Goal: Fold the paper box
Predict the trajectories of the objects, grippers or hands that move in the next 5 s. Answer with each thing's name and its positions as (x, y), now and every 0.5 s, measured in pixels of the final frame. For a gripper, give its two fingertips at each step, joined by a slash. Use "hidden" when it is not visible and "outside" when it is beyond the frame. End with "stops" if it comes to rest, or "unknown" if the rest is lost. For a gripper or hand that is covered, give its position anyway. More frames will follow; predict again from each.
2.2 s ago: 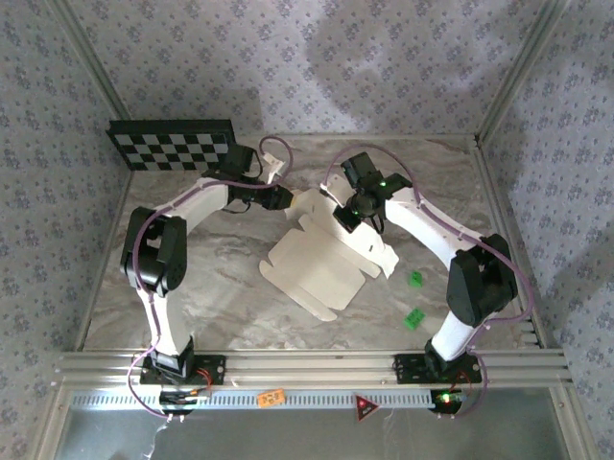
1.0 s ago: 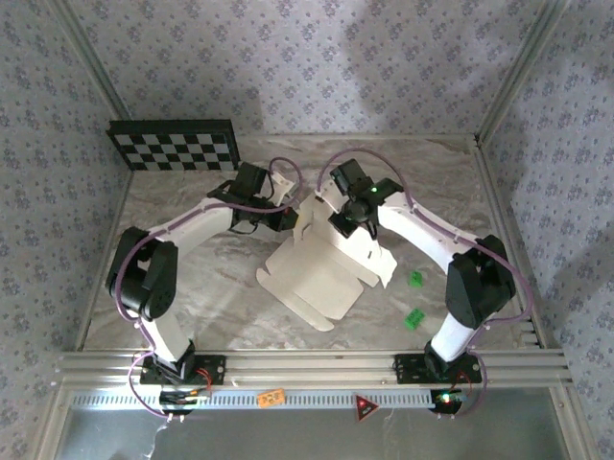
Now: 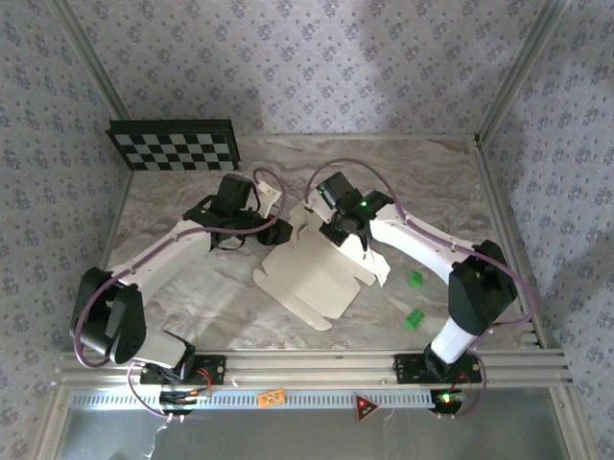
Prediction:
robot's left gripper: (284, 228)/(292, 232) (292, 202)/(300, 206) (297, 207)/(297, 207) (296, 217)/(297, 217) (297, 216)/(298, 216) (297, 216)/(298, 216) (293, 205)/(304, 210) (297, 207)/(310, 209) (300, 212)/(308, 212) stops
robot's right gripper: (332, 226)/(333, 226) (332, 226)/(332, 226) (331, 227)/(332, 226) (329, 234)/(335, 226) (322, 229)/(333, 218) (329, 225)/(331, 224) (329, 226)/(330, 225) (328, 226)/(330, 225) (328, 226)/(330, 224) (328, 228)/(338, 221) (342, 233)/(348, 230)

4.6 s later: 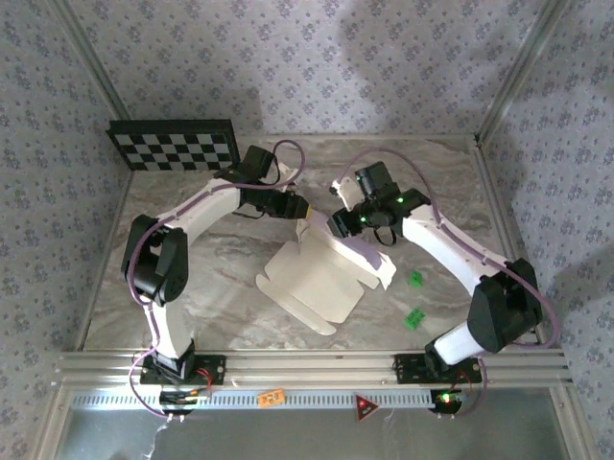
lilac and white paper box: (324, 272) (325, 272) (325, 272) (325, 272) (325, 272) (325, 272) (325, 272) (317, 276) (302, 282) (292, 285) (289, 282)
robot's left gripper: (302, 215)/(309, 215) (302, 216)/(308, 216) (301, 216)/(308, 217) (277, 203)/(288, 205) (280, 223)/(289, 229) (294, 225)/(301, 233) (303, 230)/(307, 236) (307, 225)/(307, 226) (291, 233)/(291, 233) (277, 242)/(280, 243) (279, 236)/(285, 240)
robot's right gripper: (331, 226)/(341, 219) (342, 234)/(349, 231) (348, 237)/(353, 235) (349, 237)/(353, 235) (349, 237)/(353, 234) (350, 236)/(354, 234) (350, 236)/(353, 234) (350, 236)/(354, 234) (333, 244)/(337, 241) (317, 257)/(320, 254) (316, 256)/(319, 253)

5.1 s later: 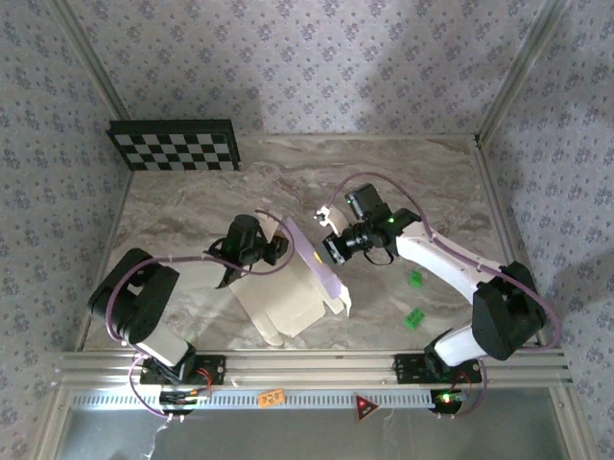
lilac and white paper box: (289, 282) (292, 275) (292, 275) (295, 274) (302, 270) (310, 277) (310, 278) (307, 277) (309, 275) (314, 272) (315, 271)
robot's left gripper: (280, 235)/(286, 238) (281, 231)/(282, 232) (276, 230)/(288, 234) (270, 222)/(285, 227) (286, 220)/(288, 220) (291, 225)/(292, 226) (289, 226)/(291, 227) (283, 231)/(292, 236) (290, 232)/(291, 232) (277, 220)/(293, 226) (254, 201)/(274, 205)
robot's right gripper: (316, 255)/(319, 253) (315, 251)/(317, 248) (317, 250)/(320, 247) (322, 245)/(325, 243) (322, 244)/(329, 238) (311, 220)/(322, 213) (307, 226)/(312, 223) (307, 226)/(311, 224) (307, 224)/(311, 222) (312, 221)/(323, 214) (347, 223)/(363, 221)

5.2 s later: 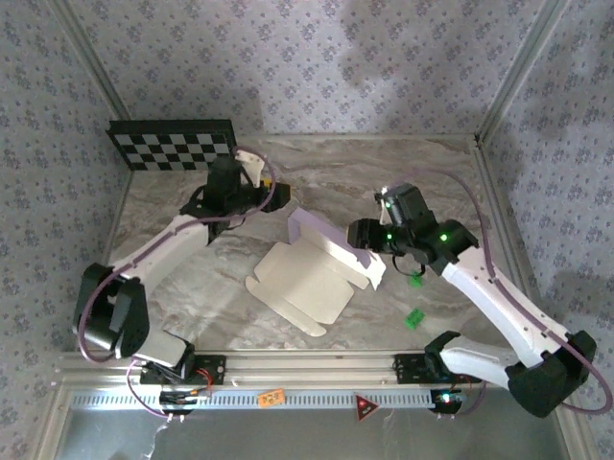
lilac and white paper box: (315, 271) (316, 271) (319, 270) (323, 265) (328, 258) stops
robot's left gripper: (271, 184)/(289, 188) (292, 205)/(306, 206) (284, 213)/(297, 214) (268, 230)/(282, 230) (272, 213)/(290, 220) (302, 210)/(320, 225) (308, 220)/(319, 230) (306, 223)/(316, 231) (305, 221)/(314, 228) stops
robot's right gripper: (351, 235)/(371, 237) (349, 245)/(366, 255) (337, 232)/(353, 239) (322, 219)/(339, 221) (339, 216)/(360, 218) (363, 225)/(383, 230) (359, 226)/(376, 231) (349, 222)/(361, 228) stops

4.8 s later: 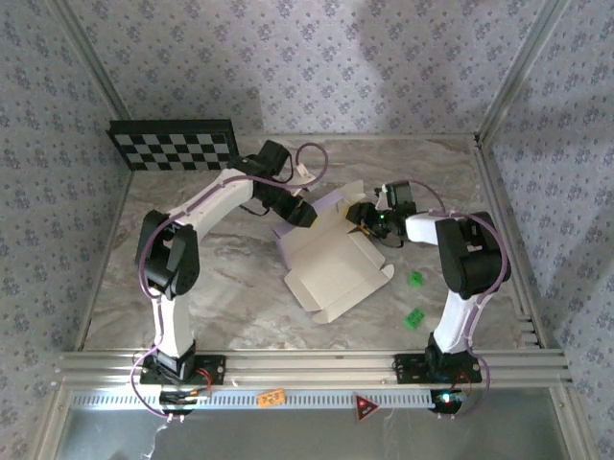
lilac and white paper box: (330, 253) (330, 256) (333, 251) (330, 257) (332, 259) (330, 261) (328, 264) (328, 269) (327, 274) stops
robot's left gripper: (305, 217)/(314, 223) (304, 220)/(313, 226) (304, 220)/(313, 225) (305, 221)/(315, 227) (306, 224)/(316, 230) (305, 225)/(316, 231) (308, 228)/(319, 235) (306, 236)/(316, 246) stops
robot's right gripper: (347, 217)/(358, 224) (345, 213)/(355, 220) (337, 216)/(345, 221) (332, 225)/(339, 230) (331, 224)/(340, 231) (330, 230)/(335, 234) (331, 235)/(335, 238) (355, 228)/(365, 231) (360, 215)/(374, 207) (359, 213)/(364, 209) (363, 224)/(363, 224)

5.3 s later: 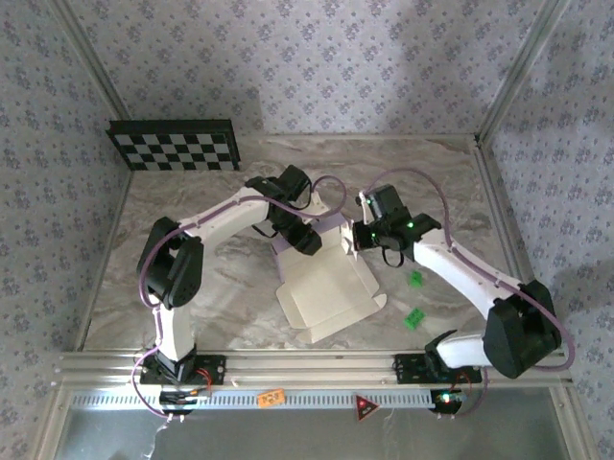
lilac and white paper box: (325, 277) (326, 278) (328, 277) (330, 272) (328, 266) (326, 262) stops
robot's left gripper: (305, 240)/(315, 250) (307, 242)/(317, 252) (304, 242)/(318, 253) (286, 230)/(300, 237) (284, 247)/(293, 250) (283, 247)/(292, 248) (279, 245)/(289, 246) (273, 207)/(293, 206) (291, 208)/(314, 205) (295, 212)/(318, 209) (300, 214)/(320, 213)
robot's right gripper: (357, 233)/(357, 233) (351, 240)/(351, 240) (348, 238)/(349, 238) (343, 231)/(344, 231) (319, 215)/(319, 215) (318, 221)/(318, 221) (318, 223)/(318, 223) (317, 223)/(317, 223) (317, 223)/(317, 223) (317, 223)/(317, 223) (320, 227)/(322, 227)

